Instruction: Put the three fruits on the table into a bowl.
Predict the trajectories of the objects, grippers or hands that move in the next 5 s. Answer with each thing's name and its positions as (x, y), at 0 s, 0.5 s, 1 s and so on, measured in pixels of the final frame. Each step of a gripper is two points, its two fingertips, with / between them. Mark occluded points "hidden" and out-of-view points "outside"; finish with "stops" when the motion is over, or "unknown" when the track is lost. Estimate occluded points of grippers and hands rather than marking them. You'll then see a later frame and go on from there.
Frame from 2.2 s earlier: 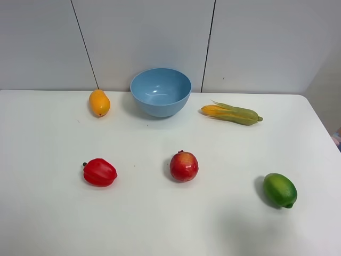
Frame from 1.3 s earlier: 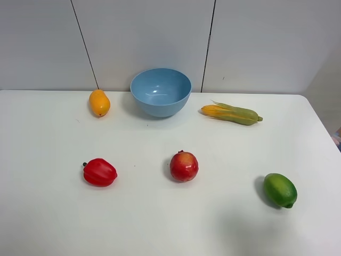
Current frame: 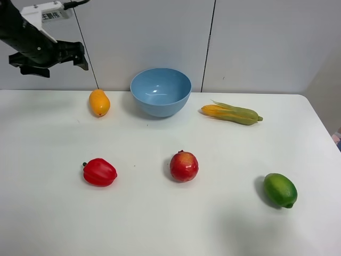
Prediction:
orange mango: (100, 103) (100, 103) (100, 103) (100, 103) (100, 103) (98, 103) (112, 50) (142, 56) (152, 77) (165, 95) (153, 97)
left gripper: (48, 76)/(87, 69) (64, 89)/(100, 83) (81, 101)/(112, 97) (82, 104)/(113, 101) (85, 108)/(115, 105) (87, 107)/(108, 107) (100, 52)/(124, 60) (131, 58)/(148, 68) (138, 73)/(153, 82) (143, 78)/(168, 85) (147, 94)/(185, 98)

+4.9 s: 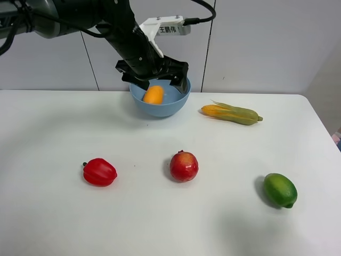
red pomegranate: (184, 166) (184, 166) (184, 166) (184, 166) (183, 164) (181, 159) (179, 134) (172, 62) (161, 73) (170, 91) (172, 97)
left gripper: (146, 89)/(184, 92) (151, 122)/(188, 131) (156, 145)/(193, 157) (162, 153)/(197, 166) (165, 157)/(199, 171) (165, 156)/(196, 169) (165, 134)/(191, 147) (161, 67)/(178, 79) (148, 74)/(164, 84) (141, 72)/(163, 80) (78, 68)/(107, 69)

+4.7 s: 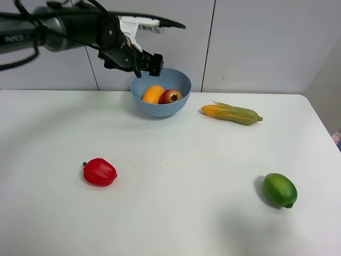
left gripper: (130, 70)/(156, 75) (49, 66)/(80, 66) (0, 64)/(34, 60) outside outside outside outside outside outside outside outside
right gripper: outside outside outside outside outside outside outside outside outside (313, 182)/(333, 186) (285, 181)/(304, 182)

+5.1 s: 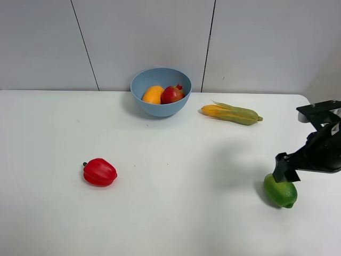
green lime: (280, 190) (281, 190) (270, 170) (242, 120) (214, 69) (185, 77) (159, 94) (163, 102) stops
right gripper: (275, 181)/(295, 180) (267, 190)/(289, 186) (252, 176)/(274, 170) (226, 128)/(246, 121) (200, 79)/(218, 72) (174, 78)/(193, 70) (150, 85)/(173, 75) (174, 79)/(204, 67) (242, 95)/(264, 88) (311, 111)/(324, 109) outside

